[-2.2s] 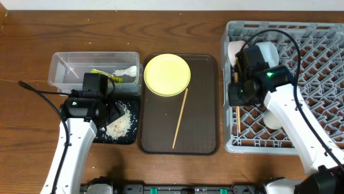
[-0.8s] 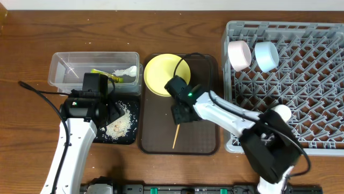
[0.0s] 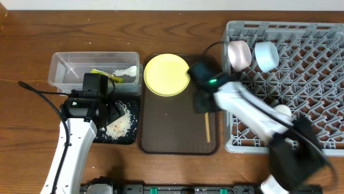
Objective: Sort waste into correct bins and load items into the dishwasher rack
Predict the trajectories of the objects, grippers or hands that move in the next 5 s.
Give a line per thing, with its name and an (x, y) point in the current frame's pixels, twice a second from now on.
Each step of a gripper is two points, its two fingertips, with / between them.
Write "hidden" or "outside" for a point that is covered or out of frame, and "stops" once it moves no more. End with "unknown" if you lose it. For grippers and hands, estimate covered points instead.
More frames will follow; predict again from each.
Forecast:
wooden chopstick: (206, 112) (238, 105) (235, 107) (233, 109) stops
yellow plate: (167, 75) (167, 75) (167, 75) (167, 75) (170, 81) (189, 81) (248, 69) (277, 79) (262, 88) stops
robot's left gripper: (90, 126)/(114, 112) (90, 126)/(114, 112) (90, 126)/(114, 112) (90, 126)/(114, 112) (90, 126)/(114, 112) (90, 126)/(114, 112) (90, 126)/(114, 112) (90, 126)/(114, 112) (90, 126)/(114, 112) (106, 101)/(132, 95) (102, 120)/(129, 117)
robot's right gripper: (207, 106)/(207, 106) (243, 97)/(243, 97) (229, 89)/(244, 89) (189, 67)/(204, 64) (188, 81)/(190, 81) (211, 69)/(211, 69) (295, 65)/(295, 65) (305, 73)/(305, 73) (270, 75)/(293, 73) (282, 78)/(313, 85) (275, 100)/(305, 106)

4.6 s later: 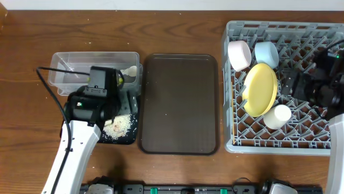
robot's left gripper: (107, 106)/(133, 101) (100, 121)/(128, 118) (92, 126)/(121, 124) (92, 127)/(122, 125) (92, 127)/(122, 125) (92, 127)/(122, 125) (93, 127)/(122, 125) (93, 127)/(122, 125) (87, 121)/(115, 116) (91, 109)/(119, 107) (95, 111)/(122, 109)
robot's right gripper: (282, 81)/(312, 88) (275, 102)/(306, 108) (267, 125)/(297, 131) (265, 129)/(295, 135) (257, 109)/(290, 104) (247, 112)/(277, 107) stops

